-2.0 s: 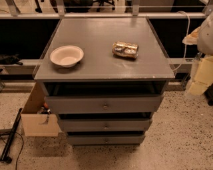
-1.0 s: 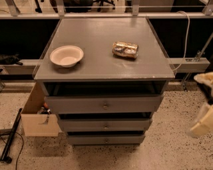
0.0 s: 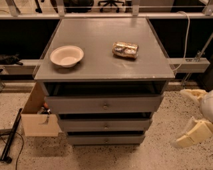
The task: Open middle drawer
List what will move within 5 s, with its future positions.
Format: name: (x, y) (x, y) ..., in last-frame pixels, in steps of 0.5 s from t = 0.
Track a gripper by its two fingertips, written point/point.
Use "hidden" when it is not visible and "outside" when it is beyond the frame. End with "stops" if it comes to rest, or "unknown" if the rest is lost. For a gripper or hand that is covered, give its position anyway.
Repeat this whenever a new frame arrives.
robot gripper: (181, 92)/(172, 144) (166, 99)/(156, 151) (157, 103)/(147, 152) (150, 107)/(142, 155) (147, 110)/(141, 153) (146, 111)/(141, 151) (144, 111)/(139, 151) (142, 111)/(137, 150) (138, 112)/(135, 149) (135, 114)/(133, 151) (135, 119)/(133, 155)

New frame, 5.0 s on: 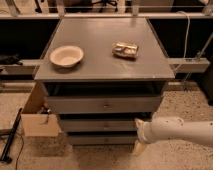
robot gripper: (135, 119)/(133, 155) (138, 126)/(136, 160) (139, 128)/(135, 162) (135, 123)/(132, 156) (131, 118)/(129, 151) (132, 114)/(129, 145) (131, 113)/(128, 142) (129, 113)/(126, 142) (129, 113)/(125, 141) (128, 114)/(124, 135) (127, 117)/(125, 127)

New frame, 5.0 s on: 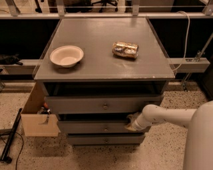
gray drawer with round knob: (105, 124) (105, 125) (105, 126) (105, 126) (105, 126) (105, 127) (104, 129) (105, 130) stops
robot gripper: (127, 117)/(125, 127) (127, 118)/(125, 129) (127, 120)/(126, 130) (127, 120)/(126, 129) (127, 120)/(126, 129) (127, 123)/(126, 133) (126, 126)/(125, 136) (127, 129)/(126, 139) (127, 129)/(126, 139) (127, 130)/(126, 141) (129, 130)/(127, 144)

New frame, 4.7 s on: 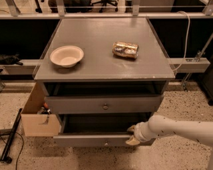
gray drawer with round knob: (105, 131) (105, 131) (105, 134) (105, 137) (105, 138) (105, 138) (105, 138) (105, 138) (105, 139) stops
robot gripper: (127, 130)/(126, 142) (130, 130)/(128, 145) (132, 136)/(130, 150) (133, 144)/(132, 155) (133, 144)/(132, 156) (133, 144)/(132, 156) (133, 142)/(132, 159) (134, 142)/(133, 160) (135, 147)/(133, 159) (135, 149)/(133, 161) (135, 148)/(133, 161)

